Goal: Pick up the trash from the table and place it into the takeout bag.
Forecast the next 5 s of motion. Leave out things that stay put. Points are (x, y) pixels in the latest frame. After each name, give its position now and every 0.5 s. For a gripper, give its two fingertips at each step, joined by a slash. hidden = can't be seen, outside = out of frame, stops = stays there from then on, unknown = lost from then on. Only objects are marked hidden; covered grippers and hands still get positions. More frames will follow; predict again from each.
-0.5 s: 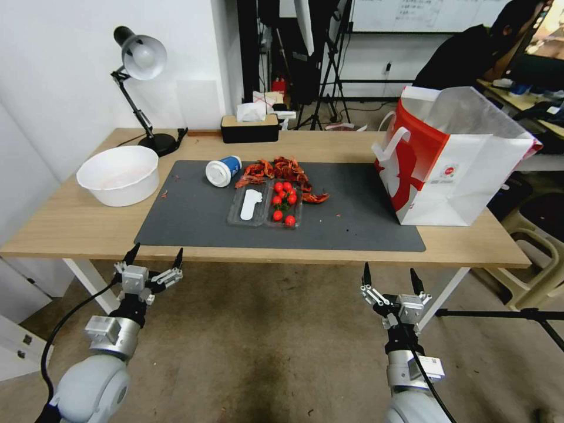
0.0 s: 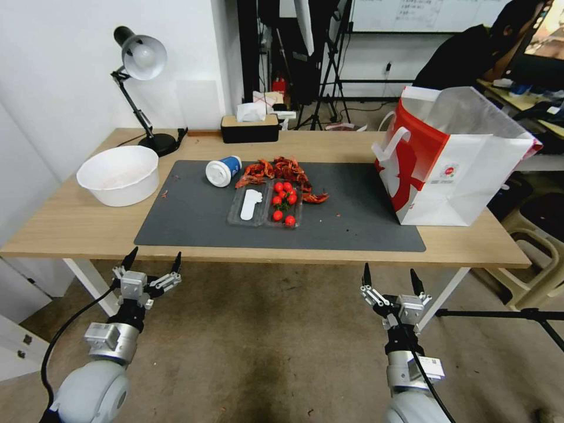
blue and white paper cup: (224, 170) (224, 170) (224, 170) (224, 170) (224, 170) (224, 169) (225, 168) (225, 168) (237, 160) (293, 125) (349, 90)
robot's left gripper: (138, 249)/(180, 254) (147, 236)/(188, 242) (176, 198)/(210, 211) (194, 175)/(224, 188) (206, 167)/(233, 180) (204, 163)/(231, 176) (206, 161)/(232, 174) (212, 160)/(238, 173) (215, 165)/(232, 174) (231, 140)/(248, 150) (294, 97)/(311, 110)

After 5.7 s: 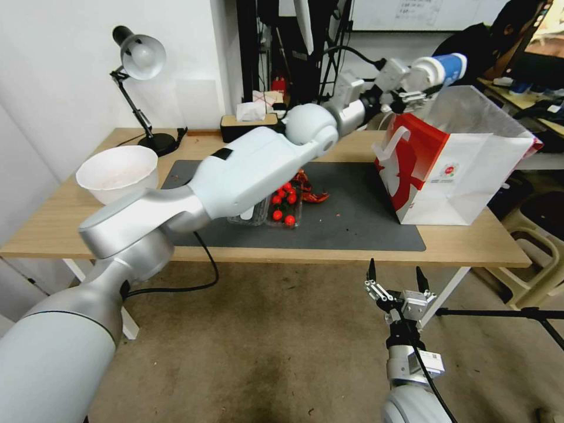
blue and white paper cup: (435, 72) (463, 91) (449, 108) hidden hidden hidden hidden hidden hidden hidden hidden
robot's left gripper: (414, 66)/(436, 83) (445, 85)/(467, 103) (435, 84)/(469, 113) (401, 78)/(434, 104) (312, 100)/(342, 120) (262, 124)/(291, 139) (206, 156)/(237, 169) (178, 187)/(212, 198) (147, 207)/(186, 214) (130, 237)/(171, 242) (131, 250)/(172, 254)

